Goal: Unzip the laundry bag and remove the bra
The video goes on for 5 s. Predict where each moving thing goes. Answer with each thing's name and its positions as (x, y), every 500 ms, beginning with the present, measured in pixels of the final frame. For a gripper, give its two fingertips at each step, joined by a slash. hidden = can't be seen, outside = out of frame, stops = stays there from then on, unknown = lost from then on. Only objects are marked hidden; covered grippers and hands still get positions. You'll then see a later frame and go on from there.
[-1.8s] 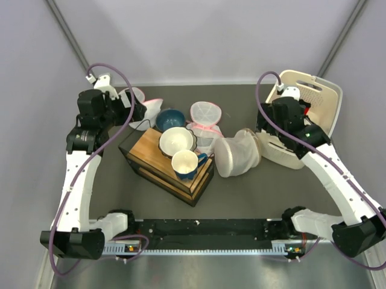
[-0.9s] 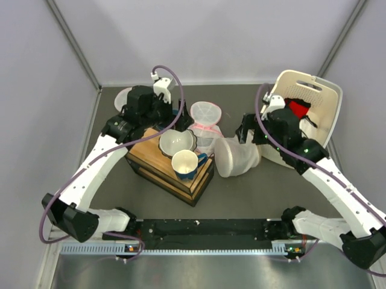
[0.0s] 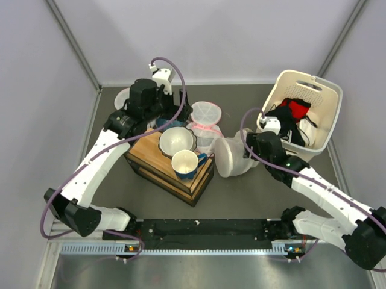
white mesh laundry bag with beige trim: (238, 154) (235, 154) (234, 144) (234, 142) (235, 143) (238, 139) (241, 129) (241, 117) (238, 122) (239, 125) (239, 126)
robot's left gripper: (171, 105)/(192, 109) (177, 105)/(196, 110) (171, 100)/(189, 107) (200, 100)/(205, 120) (223, 110)/(222, 133) (228, 126)/(228, 126) (238, 104)/(238, 104) (231, 101)/(231, 101) (230, 111)/(230, 111) (231, 114)/(231, 114) (231, 114)/(231, 114)
robot's right gripper: (246, 147)/(262, 147) (249, 144)/(250, 144) (247, 134)/(247, 134) (246, 133)/(247, 133) (241, 138)/(241, 137) (245, 135)/(245, 135) (256, 121)/(276, 109) (245, 109)/(260, 103) (236, 109)/(245, 105) (235, 106)/(243, 102) (236, 103)/(242, 100)

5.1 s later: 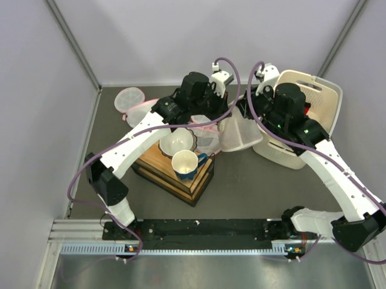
white mesh laundry bag with beige trim: (239, 126) (239, 126) (239, 127) (239, 128) (240, 129) (240, 132) (239, 133) (241, 140) (242, 137) (239, 133) (238, 140)
robot's left gripper: (231, 114)/(231, 114) (231, 114)/(231, 114) (231, 115)/(231, 115) (231, 116)/(231, 116) (231, 116)/(231, 116) (230, 119)/(230, 119) (229, 121)/(229, 121) (235, 126)/(235, 126) (235, 120)/(235, 121) (231, 96)/(239, 116) (246, 103)/(248, 120)
robot's right gripper: (236, 101)/(242, 99) (237, 101)/(240, 100) (240, 101)/(241, 100) (240, 104)/(240, 104) (246, 105)/(246, 104) (258, 107)/(258, 107) (249, 113)/(267, 108) (250, 122)/(265, 108) (253, 117)/(254, 116) (252, 115)/(253, 115) (246, 123)/(247, 122)

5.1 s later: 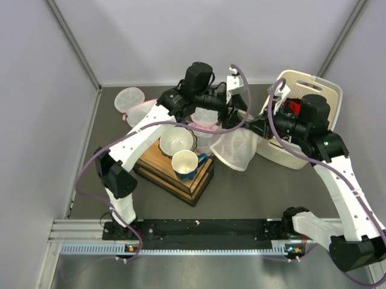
white mesh laundry bag with beige trim: (238, 142) (238, 144) (236, 142) (233, 137) (233, 137) (233, 137) (233, 137) (232, 135) (227, 129) (232, 132) (233, 125)
robot's left gripper: (248, 110)/(249, 125) (245, 120)/(246, 125) (239, 121)/(239, 121) (236, 118)/(236, 119) (236, 117)/(236, 118) (237, 117)/(237, 118) (237, 117)/(237, 118) (233, 116)/(233, 116) (226, 109)/(226, 109) (230, 108)/(230, 108) (233, 103)/(232, 104)
robot's right gripper: (246, 124)/(246, 123) (247, 125)/(247, 124) (243, 126)/(258, 113) (260, 117)/(273, 111) (254, 119)/(261, 116) (252, 122)/(255, 119) (254, 120)/(254, 120) (261, 124)/(261, 124) (257, 124)/(269, 120) (254, 122)/(270, 107) (256, 111)/(256, 111)

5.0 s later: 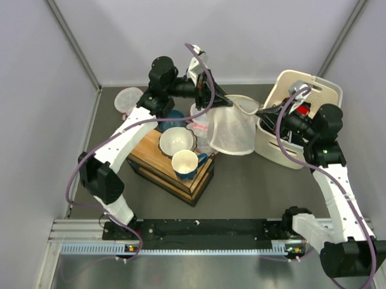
white mesh laundry bag with beige trim: (233, 125) (250, 131) (243, 132) (236, 133) (236, 135) (238, 139) stops
robot's left gripper: (233, 102)/(233, 103) (227, 85)/(234, 95) (227, 94)/(238, 107) (229, 105)/(242, 118) (235, 113)/(236, 115) (234, 120)/(234, 120) stops
robot's right gripper: (256, 111)/(256, 111) (262, 105)/(262, 105) (247, 114)/(247, 114) (245, 114)/(245, 114) (244, 114)/(244, 114) (246, 114)/(253, 112) (236, 114)/(242, 112) (237, 115)/(241, 113) (239, 115)/(243, 114) (241, 117)/(243, 116) (253, 116)/(253, 116)

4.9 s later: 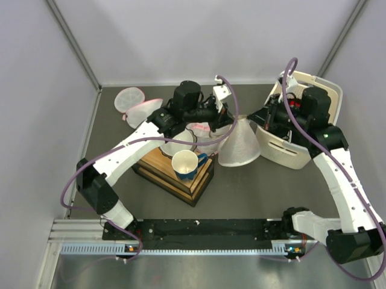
white mesh laundry bag with beige trim: (238, 141) (236, 141) (231, 137) (233, 144) (233, 136) (236, 137) (234, 134) (237, 119) (237, 118) (234, 121) (231, 123)
red bra: hidden hidden (230, 143) (234, 151) (233, 142) (237, 143) (234, 143) hidden hidden (233, 130) (230, 131)
robot's left gripper: (236, 120)/(236, 120) (232, 118)/(232, 118) (234, 114)/(234, 114) (235, 114)/(235, 114) (236, 113)/(236, 113) (239, 116)/(239, 116) (239, 104)/(239, 104) (220, 76)/(227, 79) (226, 86)/(233, 83) (234, 92)/(240, 87) (232, 94)/(241, 89)
robot's right gripper: (249, 116)/(249, 115) (257, 123)/(257, 123) (253, 114)/(267, 114) (252, 121)/(263, 120) (256, 123)/(261, 123) (247, 124)/(261, 121) (249, 114)/(249, 114) (252, 106)/(252, 106) (248, 108)/(248, 108) (244, 111)/(244, 111) (238, 113)/(239, 113)

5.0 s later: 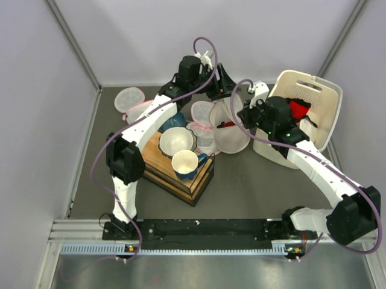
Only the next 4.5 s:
white mesh laundry bag with beige trim: (230, 123) (237, 120) (232, 119) (230, 120) (230, 120) (229, 120) (228, 118) (219, 109) (217, 103) (220, 98)
red bra: (230, 131) (235, 127) (229, 125) (228, 126) (228, 126) (228, 127) (227, 127) (218, 118) (217, 114) (218, 109)
robot's left gripper: (232, 94)/(241, 90) (235, 100)/(235, 100) (231, 99)/(231, 99) (230, 99)/(230, 99) (231, 99)/(231, 99) (227, 97)/(227, 97) (213, 97)/(213, 97) (206, 94)/(206, 94) (207, 99)/(207, 99) (204, 92)/(204, 92)
robot's right gripper: (238, 113)/(238, 113) (238, 115)/(259, 108) (238, 134)/(250, 132) (230, 136)/(240, 136) (231, 129)/(236, 129) (235, 130)/(235, 130) (238, 129)/(238, 129) (231, 117)/(231, 117) (235, 104)/(235, 104) (236, 99)/(237, 99)

